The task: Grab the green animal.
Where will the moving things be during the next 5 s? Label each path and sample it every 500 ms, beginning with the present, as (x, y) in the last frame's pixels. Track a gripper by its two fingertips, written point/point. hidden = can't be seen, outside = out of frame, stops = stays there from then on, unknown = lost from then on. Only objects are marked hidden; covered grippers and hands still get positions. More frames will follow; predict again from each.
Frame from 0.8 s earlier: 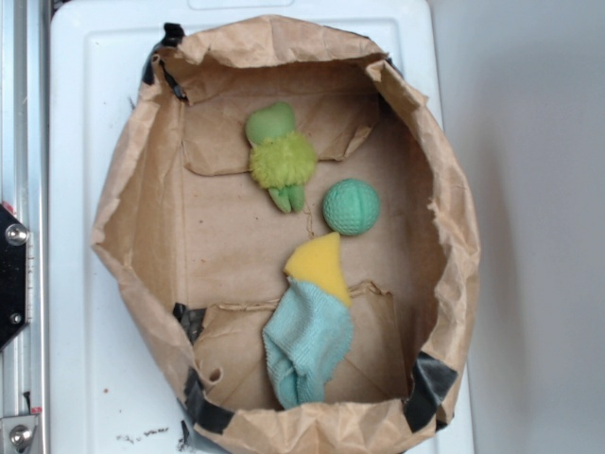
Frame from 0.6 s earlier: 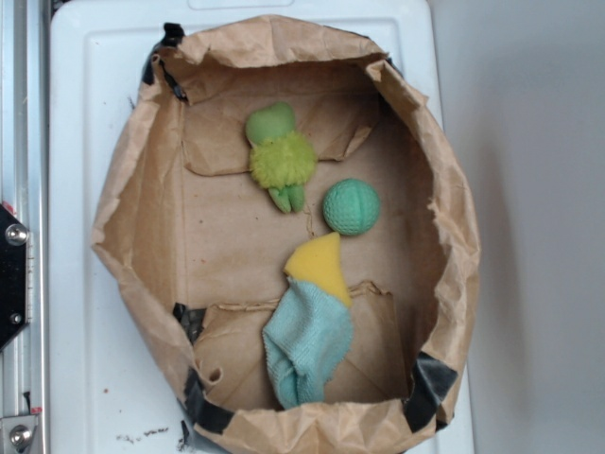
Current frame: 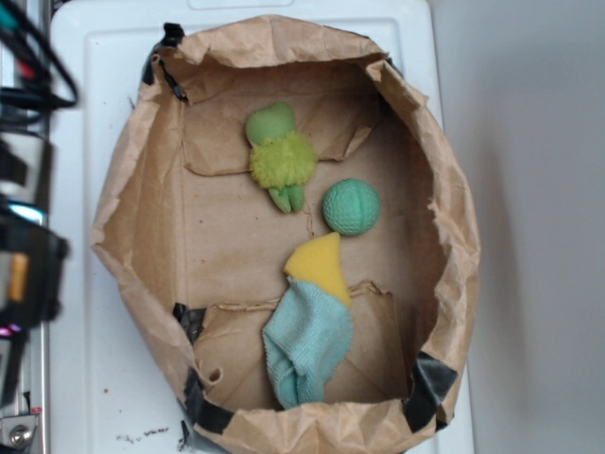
green plush animal: (281, 156) (281, 156) hidden hidden hidden (281, 156) (281, 156) hidden (264, 166) (277, 134) hidden
black robot gripper: outside (184, 267)/(193, 187) (204, 205)/(261, 151) (220, 176)/(297, 139) (232, 171)/(311, 142) (245, 166)/(322, 149) (249, 166)/(317, 151) (257, 166)/(300, 154) (249, 171)/(286, 159) (257, 140)/(297, 129) (269, 161)/(315, 159)

